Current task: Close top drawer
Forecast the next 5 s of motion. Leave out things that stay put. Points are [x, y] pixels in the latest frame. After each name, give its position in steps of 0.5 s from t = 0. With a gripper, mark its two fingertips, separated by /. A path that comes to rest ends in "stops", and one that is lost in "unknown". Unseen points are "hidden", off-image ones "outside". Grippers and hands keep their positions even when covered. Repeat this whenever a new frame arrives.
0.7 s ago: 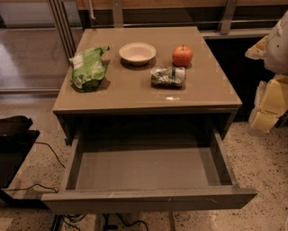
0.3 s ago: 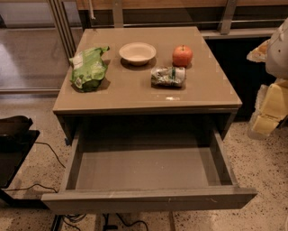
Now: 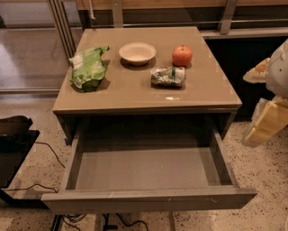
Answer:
gray top drawer: [148, 163] [148, 163] [148, 163] [148, 163] [148, 163] [148, 163] [148, 163] [148, 163] [148, 163] [148, 160] [148, 149]
robot gripper with yellow fingers: [245, 78]/[245, 143] [227, 123]/[229, 149] [222, 140]/[223, 150] [218, 152]/[219, 158] [207, 181]/[208, 186] [196, 197]/[197, 203] [186, 213]/[187, 219] [185, 213]/[186, 219] [185, 214]/[187, 221] [185, 199]/[189, 229] [182, 189]/[184, 224]

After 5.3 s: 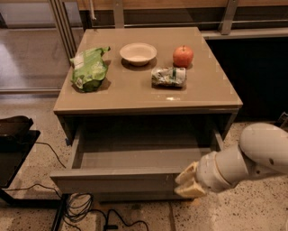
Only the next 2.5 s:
gray top drawer: [148, 146] [147, 138] [148, 128] [147, 126] [147, 126] [147, 121]
robot gripper with yellow fingers: [176, 180]/[176, 190] [177, 169]/[177, 175] [178, 165]/[178, 169] [178, 163]/[178, 172] [178, 157]/[177, 181] [182, 146]/[181, 191]

